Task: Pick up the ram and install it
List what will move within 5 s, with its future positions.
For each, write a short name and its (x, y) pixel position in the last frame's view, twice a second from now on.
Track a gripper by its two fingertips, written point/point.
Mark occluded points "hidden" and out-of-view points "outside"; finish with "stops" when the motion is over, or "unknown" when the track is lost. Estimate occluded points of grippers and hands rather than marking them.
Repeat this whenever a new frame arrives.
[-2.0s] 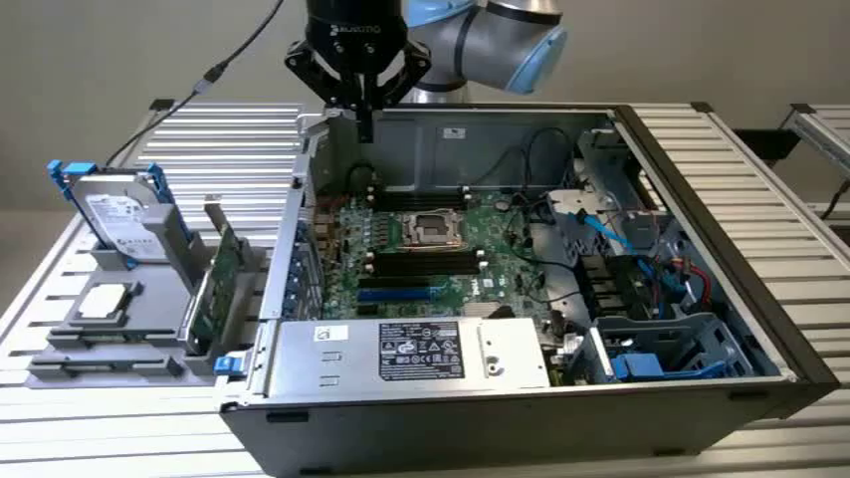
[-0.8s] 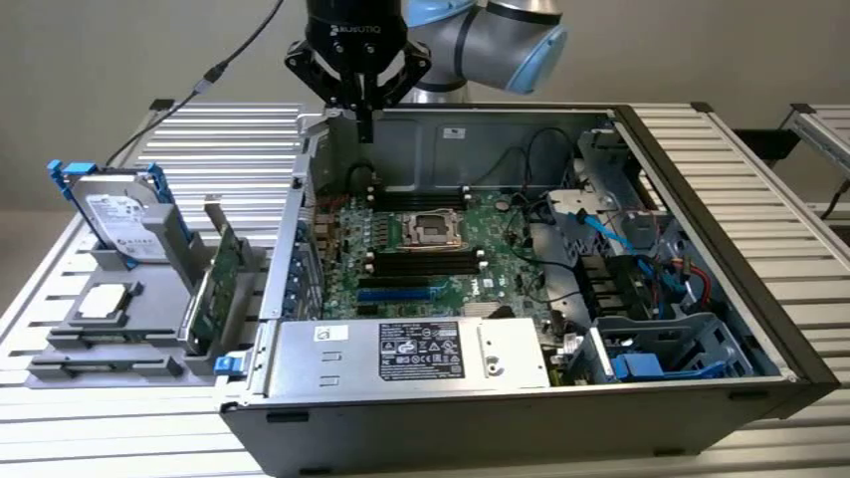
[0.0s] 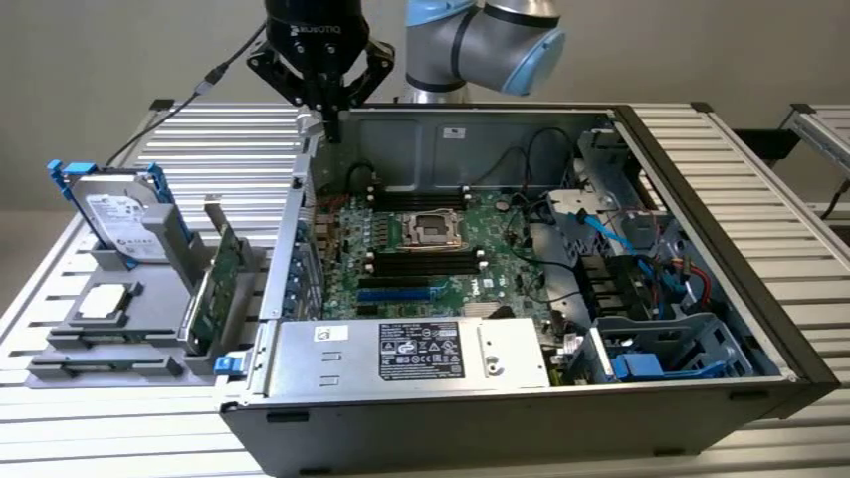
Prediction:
gripper: (332, 138)/(332, 138) (310, 138)/(309, 138) (288, 142)/(287, 142) (266, 145)/(265, 145) (243, 147)/(243, 147) (222, 149)/(222, 149) (214, 150)/(213, 150) (199, 150)/(199, 150) (176, 152)/(175, 152) (153, 155)/(152, 155) (139, 164)/(138, 164)

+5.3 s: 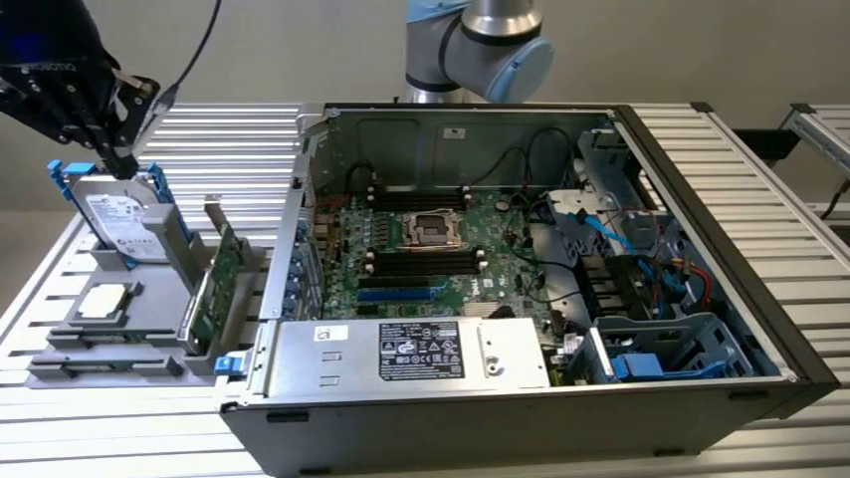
gripper: (128, 172)/(127, 172) (111, 185)/(110, 185) (93, 197)/(93, 197) (74, 208)/(73, 208) (54, 221)/(53, 221) (34, 234)/(34, 234) stops

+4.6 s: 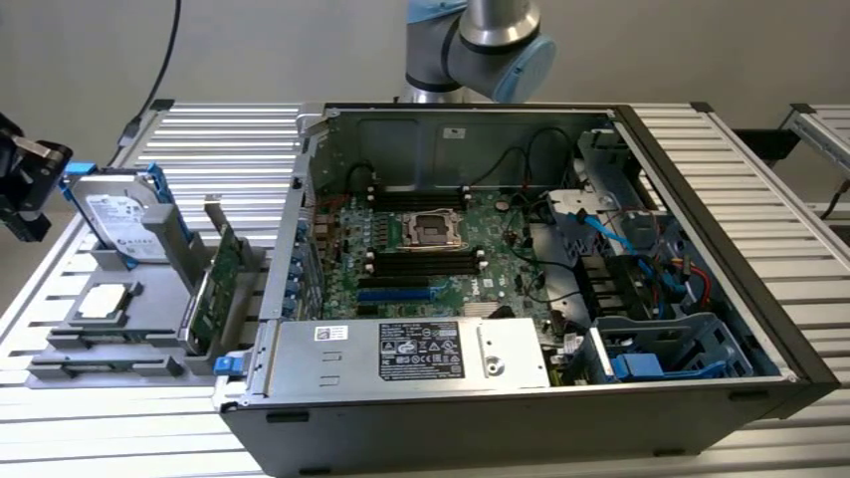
gripper: (35, 235)/(35, 235) (37, 236)/(36, 236) (36, 239)/(35, 239) (36, 242)/(35, 242) (35, 244)/(34, 245) (35, 247)/(34, 247) (36, 251)/(35, 251) (36, 255)/(36, 255) (37, 259)/(37, 259) (39, 262)/(38, 262) (41, 264)/(41, 265)

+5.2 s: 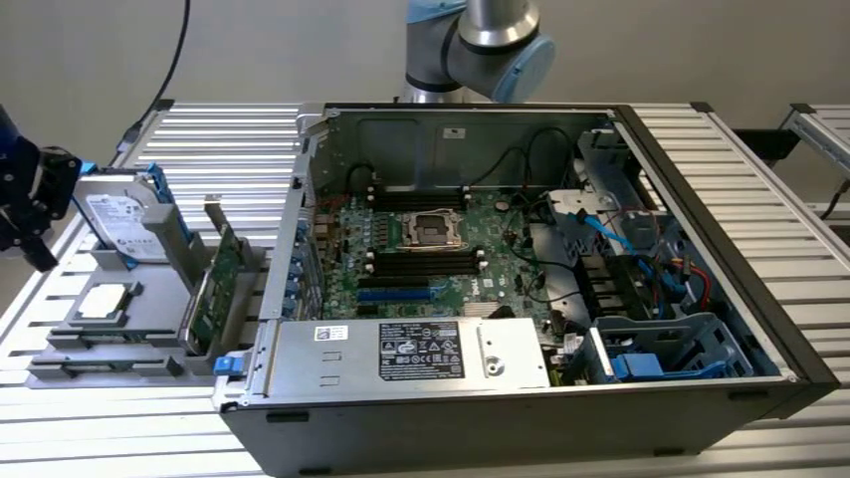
gripper: (43, 265)/(42, 266) (46, 268)/(46, 268) (49, 270)/(49, 270) (52, 272)/(51, 273) (54, 275)/(53, 275) (57, 278)/(56, 278) (59, 280)/(57, 282) (66, 274)/(52, 291) (70, 281)/(57, 298) (74, 289)/(61, 306) (76, 298)/(64, 315)

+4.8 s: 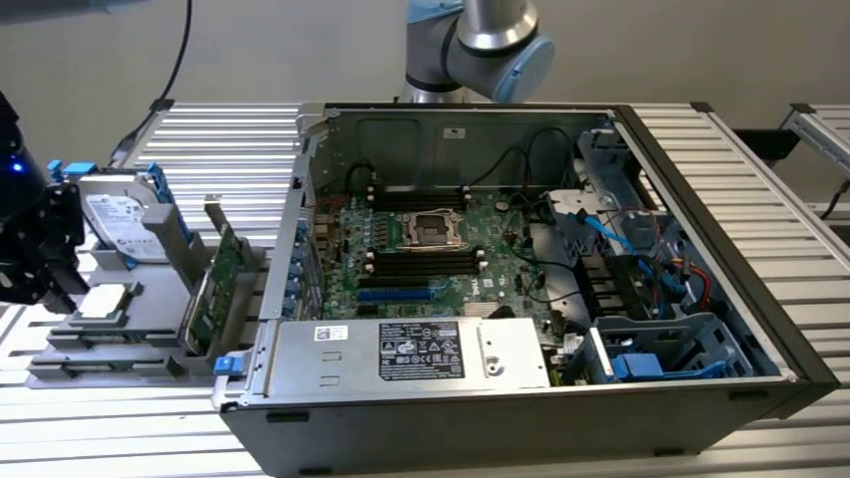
gripper: (75, 294)/(63, 311) (78, 303)/(66, 321) (80, 312)/(68, 330) (81, 322)/(70, 340) (83, 331)/(72, 349) (84, 338)/(74, 357) (86, 345)/(77, 363) (91, 349)/(82, 367) (95, 354)/(87, 372) (100, 358)/(92, 376) (106, 360)/(99, 378)

